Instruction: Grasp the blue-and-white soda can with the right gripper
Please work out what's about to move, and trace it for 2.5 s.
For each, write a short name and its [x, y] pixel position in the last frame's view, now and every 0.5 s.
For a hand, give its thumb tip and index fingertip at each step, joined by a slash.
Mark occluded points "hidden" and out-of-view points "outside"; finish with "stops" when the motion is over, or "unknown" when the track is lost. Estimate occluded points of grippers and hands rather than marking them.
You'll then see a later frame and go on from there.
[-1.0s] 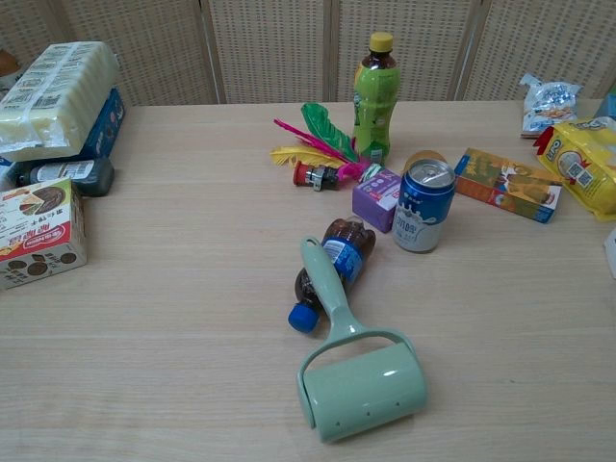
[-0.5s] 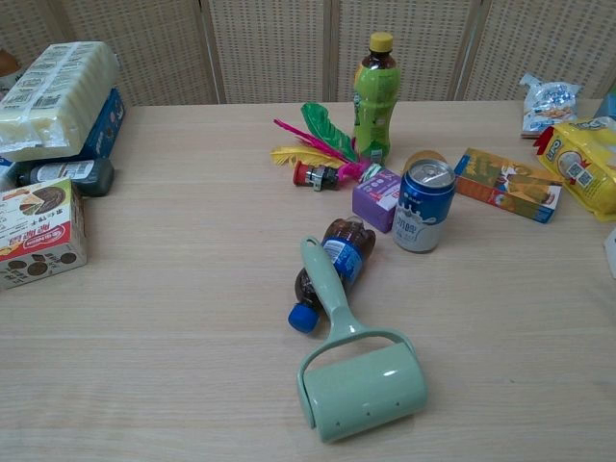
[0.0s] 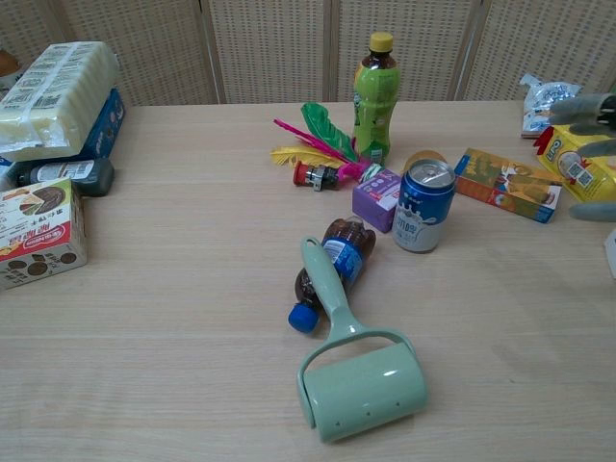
blue-and-white soda can: [423, 206] [423, 206] [423, 206] [423, 206] [424, 212] [443, 182]
five-fingered robot hand: [571, 211]/[552, 109] [472, 243]/[460, 157] [433, 229]/[432, 152] [403, 216]/[415, 142] [399, 211]/[416, 167] [417, 181]/[432, 141]

